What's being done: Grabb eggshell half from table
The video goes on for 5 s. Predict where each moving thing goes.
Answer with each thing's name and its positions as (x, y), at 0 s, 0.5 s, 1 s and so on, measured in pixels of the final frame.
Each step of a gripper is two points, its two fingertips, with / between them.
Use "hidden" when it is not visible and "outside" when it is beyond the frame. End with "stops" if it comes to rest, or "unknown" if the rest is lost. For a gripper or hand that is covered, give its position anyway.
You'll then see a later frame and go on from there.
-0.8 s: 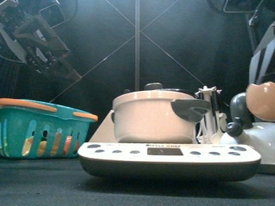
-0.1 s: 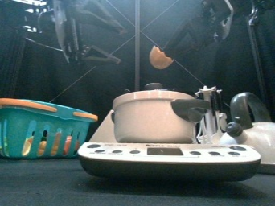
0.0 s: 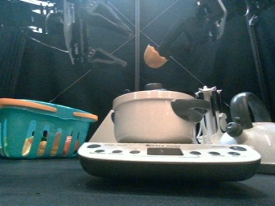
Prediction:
brown eggshell half: (154, 57) (147, 58) (145, 62) (142, 67) (140, 69) hidden hidden hidden hidden hidden hidden
left gripper: (126, 65)/(133, 35) (139, 70)/(153, 44) (143, 74)/(153, 54) (144, 76)/(152, 62) (141, 78)/(147, 67) (137, 81)/(141, 70) (130, 92)/(135, 85) (128, 95)/(134, 89) (127, 97)/(132, 92) (126, 98)/(131, 93) (125, 99)/(130, 93)
right gripper: (156, 51)/(159, 54) (148, 53)/(152, 56) (147, 56)/(151, 60) (144, 58)/(148, 62) (145, 55)/(149, 59) (153, 55)/(157, 59) (179, 88)/(184, 90) (178, 108)/(186, 110) (169, 117)/(181, 119) (165, 123)/(178, 125) (163, 127)/(175, 129)

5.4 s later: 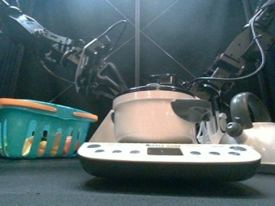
right gripper: (163, 129)/(171, 131) (160, 120)/(168, 122) (162, 122)/(175, 124) (163, 125)/(177, 128) (162, 128)/(176, 130) (162, 130)/(173, 132) (163, 130)/(170, 132) (162, 125)/(169, 127) (160, 119)/(169, 121) (161, 125)/(174, 128) (160, 132)/(174, 134)

